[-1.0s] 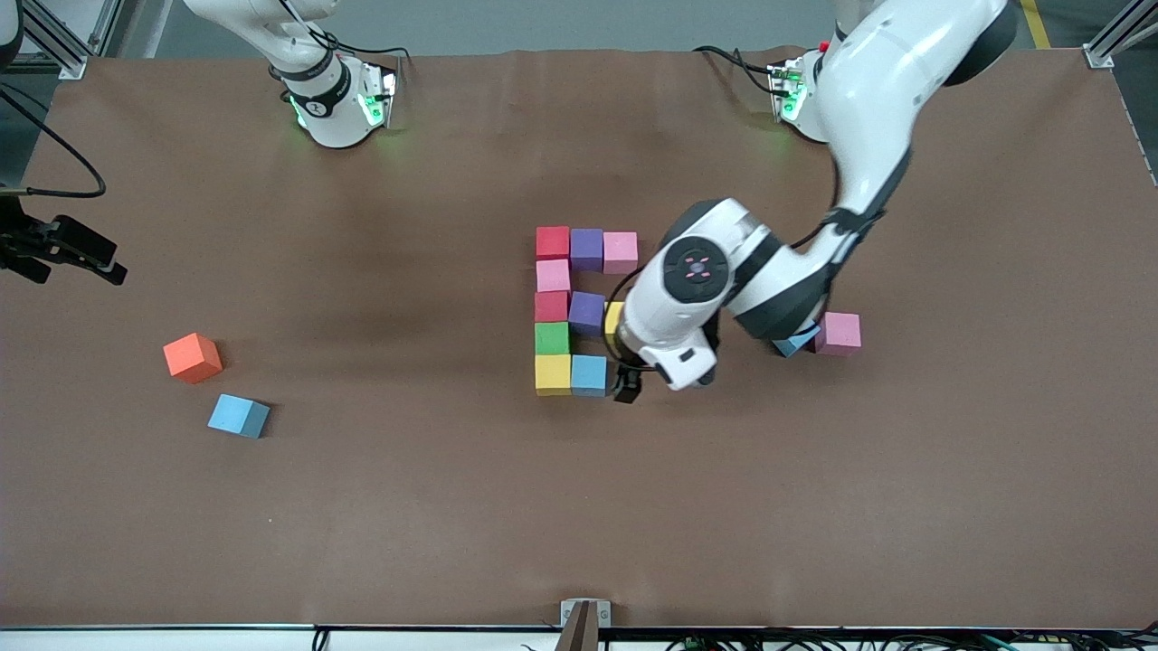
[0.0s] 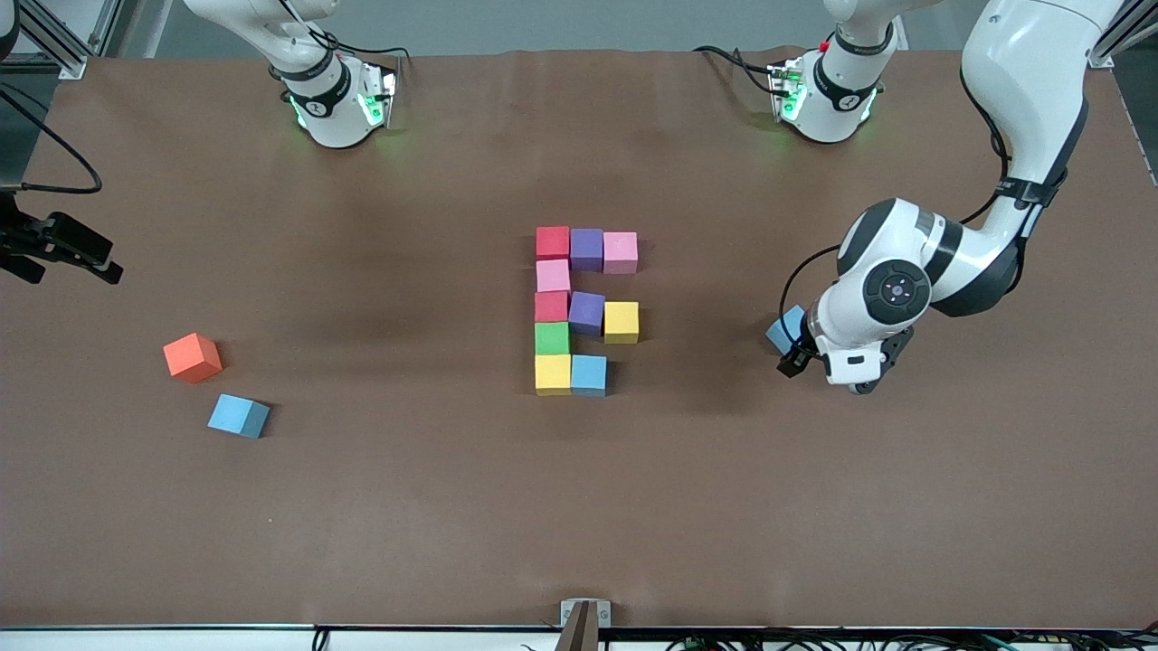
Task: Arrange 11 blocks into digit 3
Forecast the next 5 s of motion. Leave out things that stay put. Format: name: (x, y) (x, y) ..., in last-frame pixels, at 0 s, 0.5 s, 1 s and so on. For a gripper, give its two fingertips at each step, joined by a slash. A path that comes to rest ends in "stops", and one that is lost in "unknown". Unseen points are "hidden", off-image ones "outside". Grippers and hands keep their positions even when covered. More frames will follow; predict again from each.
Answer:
light blue block: (791, 333) (791, 333) (791, 333) (787, 339) (741, 361) (667, 381) (645, 380) (636, 379) (629, 377) stops
robot's left gripper: (787, 362)/(816, 322) (794, 353)/(826, 320) (786, 352)/(817, 322) (786, 348)/(806, 329) (744, 380)/(759, 357) (667, 399)/(675, 372) (654, 398)/(653, 370) (640, 390)/(637, 362) (636, 394)/(633, 366) (629, 390)/(626, 362) (631, 399)/(626, 353)

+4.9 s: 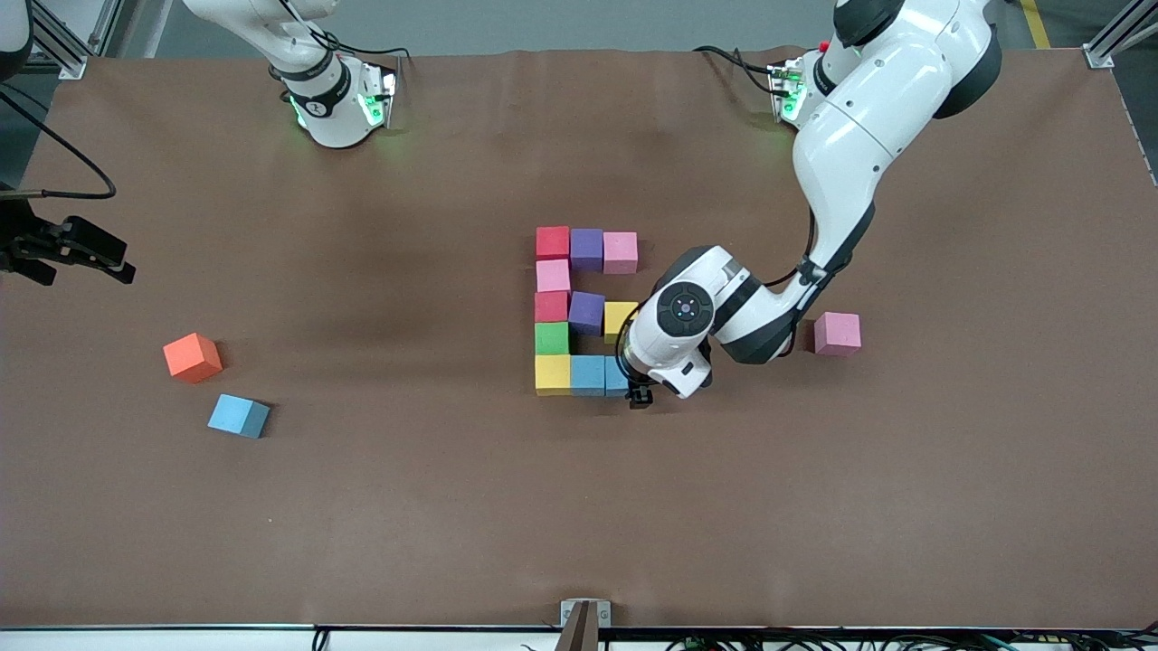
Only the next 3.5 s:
robot's left gripper: (630, 396)/(626, 355) (628, 405)/(623, 356) (688, 409)/(699, 355) (800, 389)/(841, 343) (868, 317)/(931, 284) (921, 227)/(998, 217) (921, 190)/(997, 186) (929, 186)/(1005, 182)

